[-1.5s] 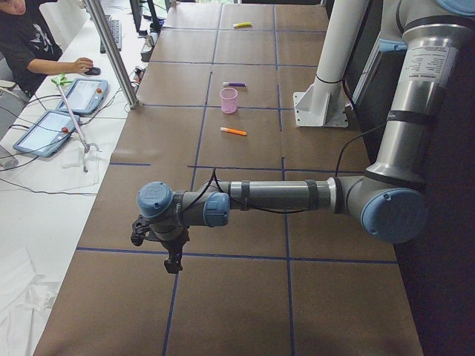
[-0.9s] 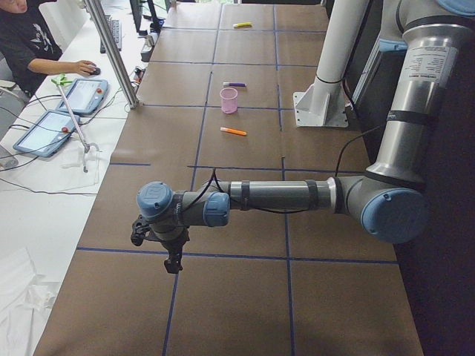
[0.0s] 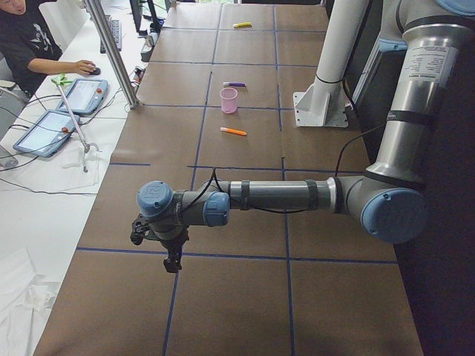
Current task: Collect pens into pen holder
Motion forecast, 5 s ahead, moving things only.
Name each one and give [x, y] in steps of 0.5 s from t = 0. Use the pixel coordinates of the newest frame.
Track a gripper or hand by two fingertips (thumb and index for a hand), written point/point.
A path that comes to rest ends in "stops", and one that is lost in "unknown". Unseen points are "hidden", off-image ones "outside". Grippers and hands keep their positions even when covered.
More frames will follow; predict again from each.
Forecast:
hand on the left: [91, 66]/[97, 68] [91, 66]/[97, 68] [91, 66]/[97, 68] [91, 66]/[97, 68] [90, 65]/[95, 66] [89, 64]/[94, 65] [62, 50]/[64, 50] [15, 25]/[10, 24] [12, 40]/[8, 41] [18, 62]/[14, 66] [23, 84]/[21, 90]
hand on the right: outside outside outside outside outside outside outside [33, 15]/[29, 9] [41, 23]/[40, 19] [51, 34]/[53, 31] [61, 44]/[66, 43]
robot's left gripper: [180, 268]/[186, 241] [178, 264]/[185, 238] [170, 234]/[178, 211] [178, 196]/[187, 178] [185, 201]/[195, 184] [186, 209]/[195, 192] [185, 209]/[195, 192] [185, 211]/[195, 194] [185, 218]/[195, 201] [185, 217]/[196, 200] [190, 214]/[201, 198]
robot's right gripper: outside outside outside outside [226, 6]/outside [228, 15]/[228, 8] [236, 19]/[235, 13] [242, 21]/[241, 14] stops

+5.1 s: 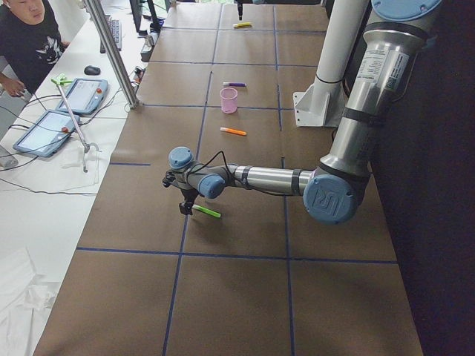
green pen: [206, 211] [206, 211] [206, 211] [206, 211] [206, 211] [206, 211] [207, 211] [207, 211] [207, 210] [207, 209] [207, 198]
hand on the left: [25, 88]/[22, 96] [24, 87]/[21, 94] [24, 86]/[20, 93] [24, 86]/[20, 93] [24, 85]/[20, 93] [24, 85]/[20, 93] [24, 85]/[20, 93] [24, 85]/[20, 93] [25, 77]/[22, 85] [26, 68]/[24, 75] outside
hand on the right: [63, 46]/[69, 45] [61, 48]/[68, 46] [60, 50]/[68, 46] [60, 50]/[68, 46] [60, 50]/[68, 46] [60, 50]/[68, 46] [60, 50]/[68, 46] [60, 50]/[68, 46] [57, 50]/[65, 47] [54, 49]/[61, 49] [54, 51]/[59, 53]
robot's left gripper: [191, 214]/[203, 198] [195, 218]/[207, 202] [196, 217]/[207, 201] [195, 214]/[207, 198] [197, 215]/[208, 200] [199, 213]/[206, 203] [201, 212]/[206, 205] [202, 211]/[205, 207] [202, 210]/[204, 207] [202, 208]/[205, 205] [203, 206]/[205, 203]

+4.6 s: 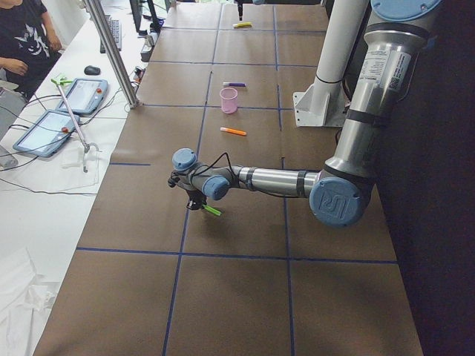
green pen: [207, 208] [207, 195] [206, 182] [206, 168] [211, 142] [217, 115] [222, 93] [224, 90] hidden hidden hidden
hand on the right: [53, 49]/[60, 49] [54, 52]/[58, 54] [54, 55]/[56, 59] [54, 58]/[54, 63] stops
robot's left gripper: [203, 208]/[205, 205] [203, 205]/[205, 202] [202, 195]/[204, 192] [201, 170]/[202, 167] [196, 141]/[198, 138] [207, 113]/[209, 110] [216, 94]/[218, 91] [219, 89]/[220, 86] [216, 86]/[218, 83] [218, 85]/[220, 83] [224, 81]/[226, 78]

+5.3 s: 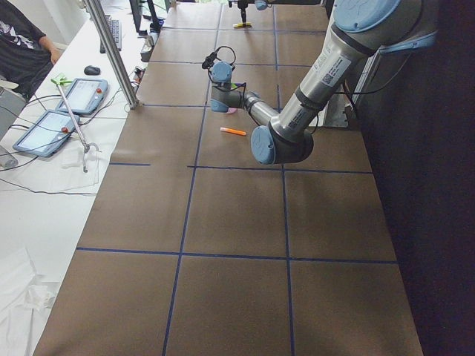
green pen: [229, 86] hidden hidden hidden hidden hidden hidden hidden hidden hidden [229, 100]
hand on the right: [53, 59]/[53, 64] [53, 59]/[53, 64] [53, 59]/[53, 64] [53, 59]/[53, 64] [53, 59]/[53, 64] [53, 59]/[53, 64] [53, 59]/[53, 64] [53, 55]/[55, 59] [60, 36]/[65, 37] [76, 22]/[82, 21] [60, 15]/[70, 12]
robot's left gripper: [224, 79]/[226, 77] [217, 77]/[220, 75] [216, 83]/[219, 81] [219, 86]/[221, 84] [223, 89]/[225, 87] [220, 91]/[228, 83] [213, 87]/[224, 74] [199, 83]/[208, 67] [183, 87]/[190, 69] [172, 93]/[177, 74] [164, 107]/[169, 86]

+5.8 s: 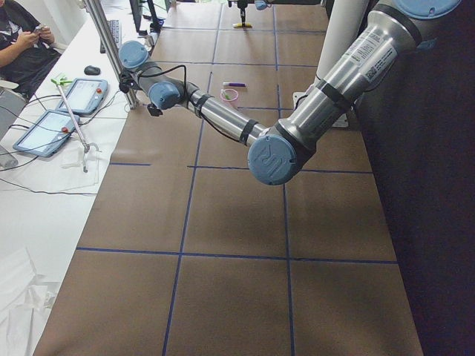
yellow pen: [243, 25] [241, 24] [239, 23] [230, 14] [225, 14] [222, 21] [220, 29] [220, 41] [220, 55] [211, 66] [213, 74]
hand on the left: [36, 32]/[41, 36] [35, 32]/[40, 36] [34, 32]/[39, 36] [35, 32]/[40, 36] [39, 34]/[44, 38] [45, 36]/[50, 41] [51, 39]/[56, 45] stops
hand on the right: [40, 30]/[46, 27] [39, 30]/[45, 27] [38, 30]/[45, 27] [39, 31]/[46, 28] [36, 27]/[43, 23] [32, 19]/[38, 14] [27, 12]/[33, 6] [26, 11]/[34, 4] [27, 10]/[35, 4] stops
robot's left gripper: [161, 114]/[166, 94] [161, 112]/[165, 92] [161, 110]/[165, 89] [166, 108]/[170, 90] [183, 114]/[190, 100] [200, 127]/[208, 115] [211, 132]/[219, 120] [216, 135]/[224, 123] [215, 141]/[224, 129] stops
robot's right gripper: [244, 28]/[244, 26] [244, 27]/[244, 26] [241, 26]/[241, 25] [233, 18]/[233, 17] [224, 10]/[224, 9] [219, 18]/[219, 16] [220, 30]/[221, 29] [227, 49]/[227, 48] [222, 58]/[223, 57] [213, 69]/[214, 67] [208, 77]/[209, 76]

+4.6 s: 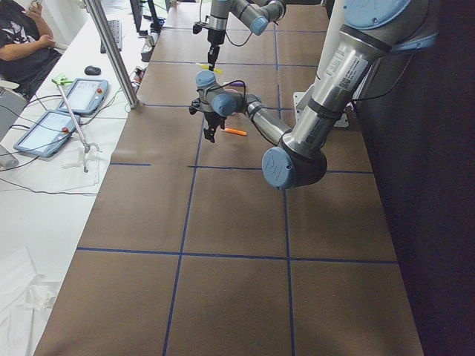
yellow pen: [209, 68] [214, 75] [219, 81] [224, 85] [228, 88] hidden hidden hidden hidden hidden hidden
hand on the left: [50, 39]/[56, 44] [50, 39]/[56, 44] [50, 39]/[56, 44] [50, 38]/[56, 43] [50, 37]/[56, 42] [50, 37]/[56, 42] [46, 34]/[50, 37] [24, 17]/[23, 14] [11, 8]/[8, 3] [8, 9]/[5, 3] [6, 9]/[3, 4]
robot's right gripper: [211, 71]/[212, 70] [208, 78]/[209, 77] [216, 83]/[216, 81] [229, 89]/[229, 87] [229, 88]/[228, 86] [222, 83]/[222, 81] [217, 87]/[217, 85] [220, 91]/[220, 89] [224, 93]/[223, 91] [223, 93]/[221, 84] [215, 75]/[215, 66]

